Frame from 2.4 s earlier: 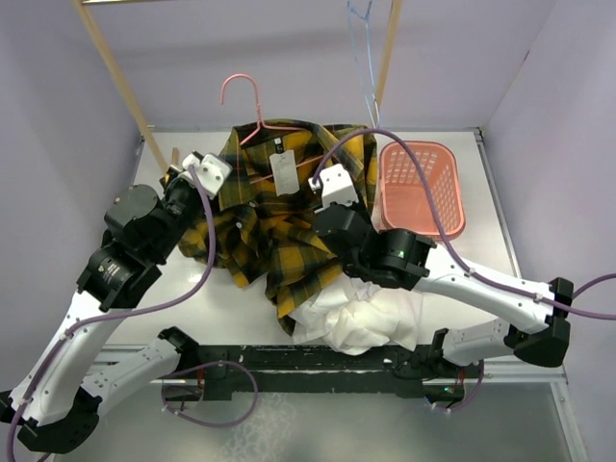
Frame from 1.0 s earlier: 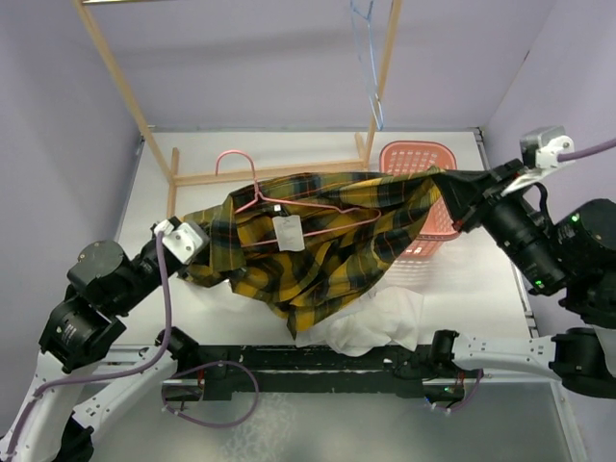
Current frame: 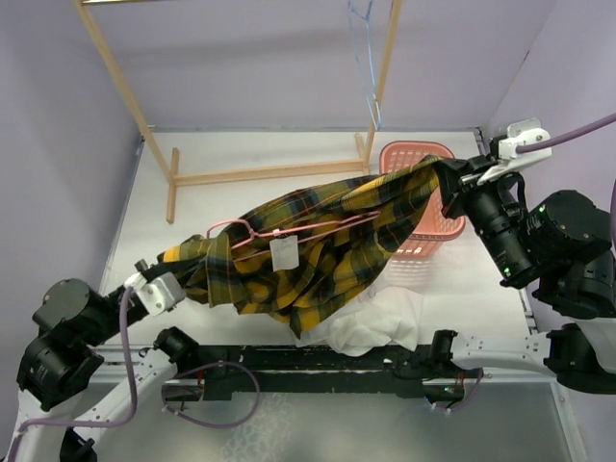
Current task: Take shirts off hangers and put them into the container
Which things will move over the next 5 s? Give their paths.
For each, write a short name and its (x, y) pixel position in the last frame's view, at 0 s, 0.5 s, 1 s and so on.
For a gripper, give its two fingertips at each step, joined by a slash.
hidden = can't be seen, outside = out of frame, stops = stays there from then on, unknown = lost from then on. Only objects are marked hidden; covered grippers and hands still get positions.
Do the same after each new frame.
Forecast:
yellow plaid shirt: (308, 246) (305, 264) (302, 278) (300, 283) (300, 282) stops
pink wire hanger: (274, 239) (283, 234) (294, 235) (304, 247) (314, 248) (335, 233) (383, 203) (367, 149) (330, 97) (322, 71) (315, 57)
robot's left gripper: (209, 254)/(209, 255) (202, 264)/(202, 264) (243, 238)/(243, 238) (251, 253)/(251, 253) (250, 249)/(250, 249) (226, 197)/(255, 230) (199, 202)/(237, 212) (201, 214)/(201, 214) (202, 215)/(225, 223) stops
robot's right gripper: (438, 154)/(438, 154) (409, 175)/(435, 165) (389, 225)/(407, 202) (337, 259)/(348, 234) (342, 254)/(342, 254) (362, 240)/(362, 240) (400, 208)/(400, 208) (397, 174)/(397, 174) (341, 96)/(341, 96) (331, 69)/(331, 69) (324, 53)/(324, 53)

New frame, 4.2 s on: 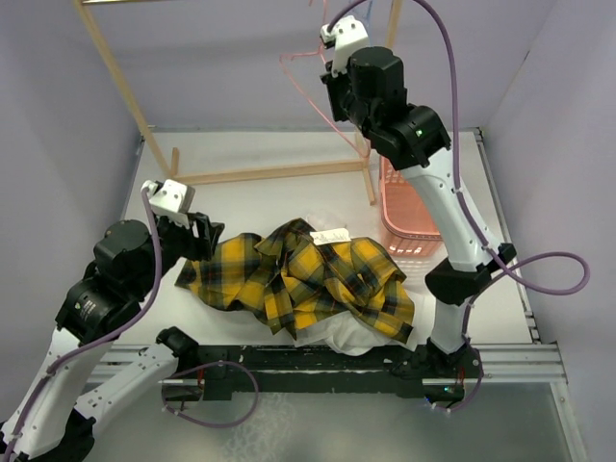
yellow plaid shirt: (298, 278) (298, 278) (298, 278) (298, 278) (298, 278) (302, 279) (306, 279) (311, 280) (303, 281) (304, 276) (355, 266)
pink wire hanger: (325, 79) (319, 65) (312, 50) (320, 50) (307, 50) stops
robot's left gripper: (199, 213)/(223, 222) (203, 216)/(227, 225) (199, 219)/(223, 228) (204, 230)/(228, 238) (211, 240)/(233, 244) (219, 265)/(231, 260) (259, 277)/(262, 275) (268, 254)/(271, 254) (243, 237)/(246, 238) (170, 230)/(175, 230) (177, 240)/(184, 240)
robot's right gripper: (334, 89)/(334, 89) (331, 56)/(331, 56) (321, 60)/(321, 60) (311, 81)/(337, 70) (359, 194)/(386, 181) (333, 254)/(357, 247) (293, 273)/(316, 261) (274, 267)/(300, 255) (267, 265)/(293, 253) (279, 261)/(279, 261) (376, 192)/(376, 192)

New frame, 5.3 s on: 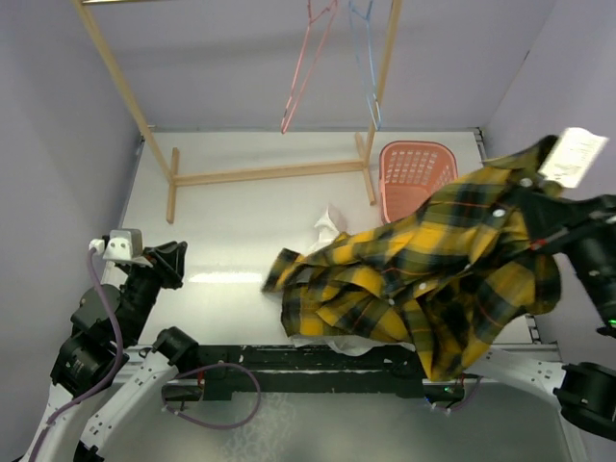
yellow plaid shirt: (431, 266) (420, 197) (420, 179) (416, 193) (411, 207) (406, 219) stops
robot's left gripper: (176, 240)/(184, 240) (182, 241)/(190, 241) (189, 242)/(197, 243) (188, 242)/(197, 243) (188, 242)/(197, 243) (190, 242)/(199, 244) (187, 242)/(203, 244) stops
robot's right gripper: (516, 183)/(516, 183) (495, 18)/(495, 18) (496, 28)/(496, 28) (471, 82)/(471, 83) (421, 126)/(421, 126) (406, 175)/(406, 175) (397, 173)/(415, 176) (431, 149)/(464, 156) (425, 232)/(454, 236) (415, 247)/(447, 253) (414, 244)/(441, 249)

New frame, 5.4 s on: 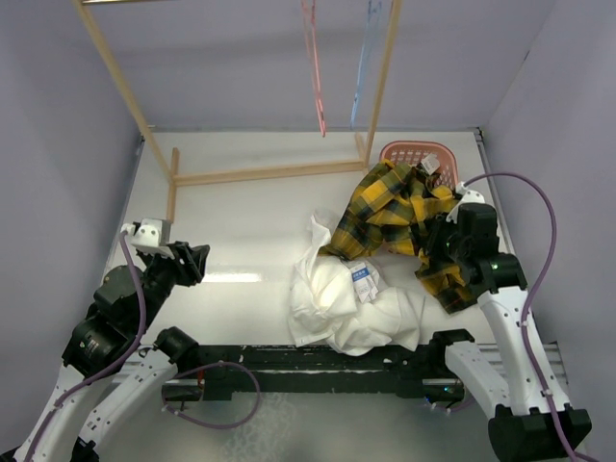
yellow plaid shirt: (404, 222) (407, 199) (402, 191) (396, 198) (398, 202) (398, 202) (398, 202) (398, 202) (399, 202) (401, 201) (405, 198)
robot's left gripper: (189, 241)/(208, 244) (189, 241)/(208, 244) (188, 241)/(207, 244) (188, 241)/(207, 244) (188, 241)/(207, 244) (199, 239)/(227, 245) (285, 237)/(301, 243) (336, 227)/(352, 242) (331, 223)/(347, 238) (342, 239)/(342, 239) (358, 202)/(358, 202)
robot's right gripper: (424, 241)/(428, 242) (440, 180)/(440, 180) (436, 117)/(436, 117) (407, 193)/(407, 193) (400, 206)/(402, 207) (406, 166)/(427, 171) (415, 187)/(437, 189) (408, 200)/(429, 201) (407, 202)/(428, 203) (405, 203)/(424, 205) (388, 204)/(409, 206)

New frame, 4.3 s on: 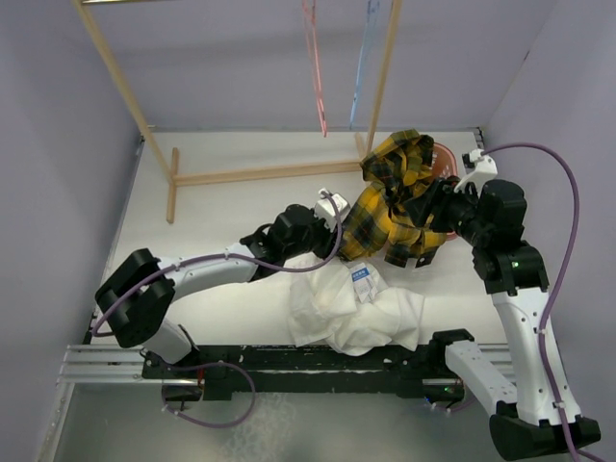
yellow plaid shirt: (399, 202) (403, 199) (408, 196) (408, 195) (409, 195) (410, 195) (413, 196) (417, 197) stops
robot's left gripper: (337, 233)/(346, 241) (352, 221)/(352, 221) (360, 201)/(360, 201) (361, 198)/(361, 198) (365, 194)/(365, 194) (359, 192)/(373, 204) (308, 185)/(329, 202) (234, 215)/(257, 231) (237, 232)/(259, 247) (237, 238)/(260, 252) (246, 254)/(268, 263)
robot's right gripper: (407, 202)/(427, 204) (395, 205)/(416, 206) (380, 197)/(398, 200) (383, 211)/(400, 211) (371, 218)/(388, 216) (387, 203)/(387, 203) (418, 179)/(418, 179) (409, 205)/(409, 205) (419, 190)/(431, 194) (379, 193)/(406, 192) (353, 279)/(379, 273)

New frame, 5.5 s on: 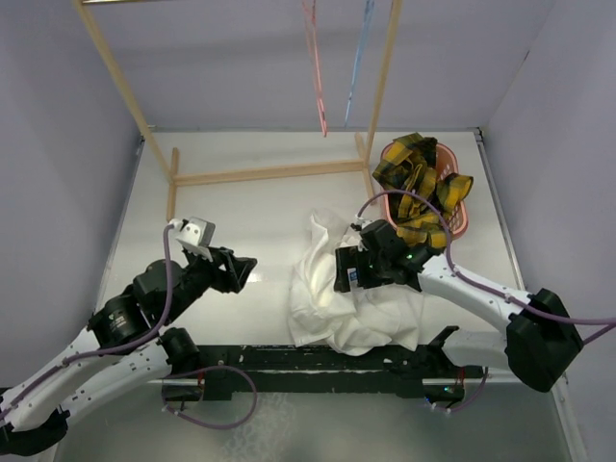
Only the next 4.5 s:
white shirt: (348, 298) (340, 296) (347, 279) (389, 202) (454, 97) (473, 108) (462, 132) (421, 173) (419, 180) (422, 180)
robot's left gripper: (235, 250)/(256, 258) (215, 251)/(238, 259) (207, 255)/(229, 262) stops
robot's right gripper: (336, 287)/(365, 282) (324, 293)/(346, 288) (341, 259)/(341, 259) (423, 138)/(423, 138) (532, 25)/(532, 25) (541, 40)/(541, 40) (518, 69)/(518, 69) (435, 152)/(435, 152) (414, 189)/(414, 189) (409, 197)/(409, 197)

